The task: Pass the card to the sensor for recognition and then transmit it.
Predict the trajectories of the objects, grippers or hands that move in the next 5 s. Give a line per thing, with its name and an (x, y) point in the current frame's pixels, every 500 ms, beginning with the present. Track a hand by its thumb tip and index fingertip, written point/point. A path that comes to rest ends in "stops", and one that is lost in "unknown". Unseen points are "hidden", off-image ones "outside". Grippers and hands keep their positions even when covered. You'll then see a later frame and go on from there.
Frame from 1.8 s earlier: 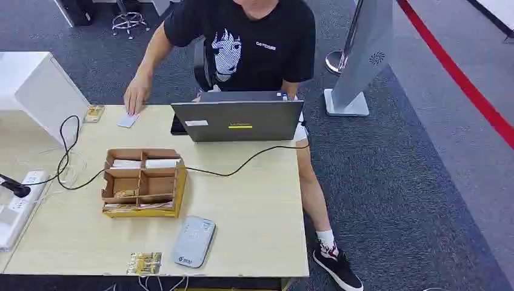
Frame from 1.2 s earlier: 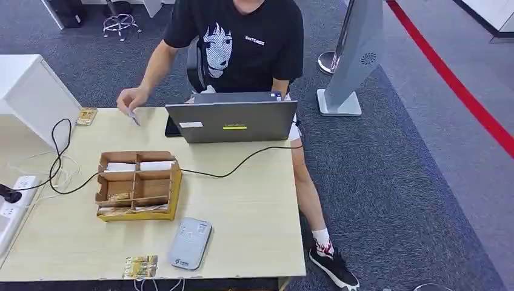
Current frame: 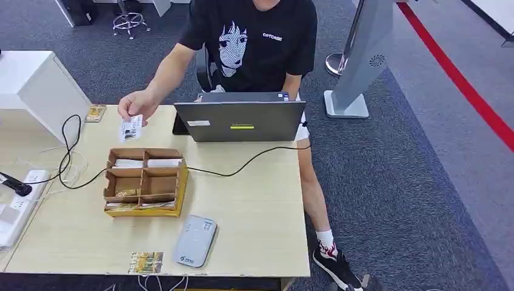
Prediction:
white ID card: (131, 128) (130, 130) (77, 141) (55, 149) (79, 152) (103, 155) (125, 166) (145, 182) (164, 203) (178, 227) (182, 229)
left robot hand: outside (11, 207)/(0, 166) (32, 175)/(22, 127) (54, 157)/(45, 111) (76, 159)/(72, 129) (98, 161)/(99, 146) (119, 171)/(121, 162) (140, 188)/(141, 178) (161, 208)/(161, 199) (179, 229)/(177, 220) (184, 231)/(183, 222)
human hand on the left: (132, 113)/(128, 121) (127, 126)/(115, 131) (74, 134)/(64, 140) (53, 130)/(46, 136) (81, 109)/(78, 115) (108, 87)/(110, 94) (148, 83)/(150, 90) (197, 91)/(196, 98) (226, 96)/(224, 103) (226, 96)/(225, 103) outside

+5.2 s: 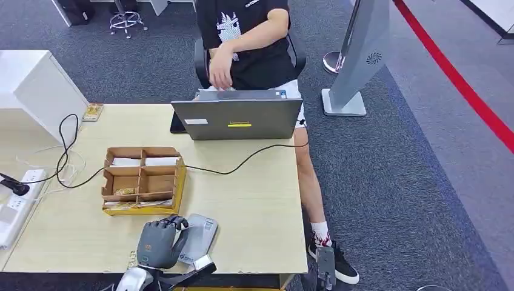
white ID card: (184, 228) (185, 228) (161, 180) (137, 138) (117, 125) (129, 122) (141, 118) (151, 116) stops
left robot hand: (186, 232)/(186, 222) (187, 231)/(187, 222) (161, 184)/(161, 175) (135, 143)/(135, 133) (119, 136)/(119, 123) (135, 158)/(136, 138) (152, 181)/(153, 152) (167, 205)/(168, 169) (172, 228)/(170, 191) (153, 222)/(151, 184) (120, 213)/(117, 173)
human hand on the right: (212, 81)/(217, 88) (172, 85)/(166, 88) (155, 115)/(147, 113) (137, 137)/(128, 131) (121, 129)/(118, 117) (147, 106)/(144, 100) (174, 83)/(170, 82) (199, 68)/(196, 72) (214, 81)/(218, 88) stops

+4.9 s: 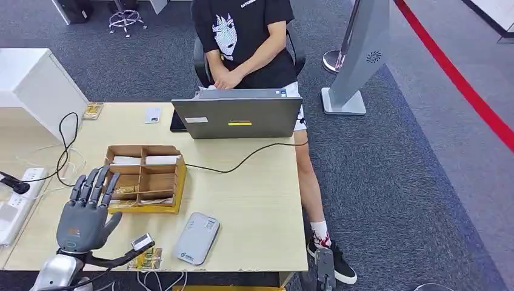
left robot hand: (120, 214)/(117, 174) (119, 212)/(116, 173) (114, 212)/(112, 171) (113, 213)/(111, 172) (122, 214)/(123, 174) (128, 215)/(130, 175) (126, 215)/(129, 176) (122, 217)/(124, 176) (121, 214)/(123, 186) (120, 208)/(121, 200) (121, 207)/(122, 199)
human hand on the right: (214, 81)/(218, 88) (214, 81)/(218, 88) (214, 81)/(218, 88) (214, 81)/(218, 88) (214, 81)/(218, 88) (214, 81)/(218, 88) (195, 77)/(194, 82) (155, 104)/(151, 108) (141, 152)/(139, 158) stops

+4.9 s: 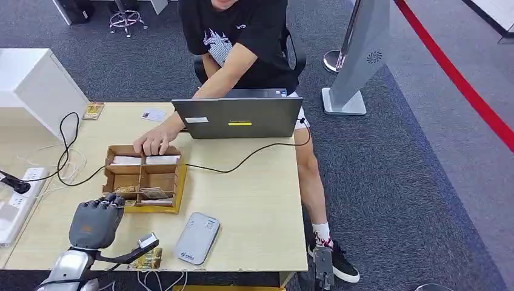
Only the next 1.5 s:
yellow printed card: (122, 203) (128, 194) (108, 161) (89, 129)
left robot hand: (120, 208)/(121, 200) (124, 202)/(125, 193) (104, 169)/(105, 160) (84, 136)/(84, 127)
human hand on the right: (141, 150)/(138, 154) (142, 150)/(139, 154) (180, 111)/(176, 117) (217, 73)/(214, 80)

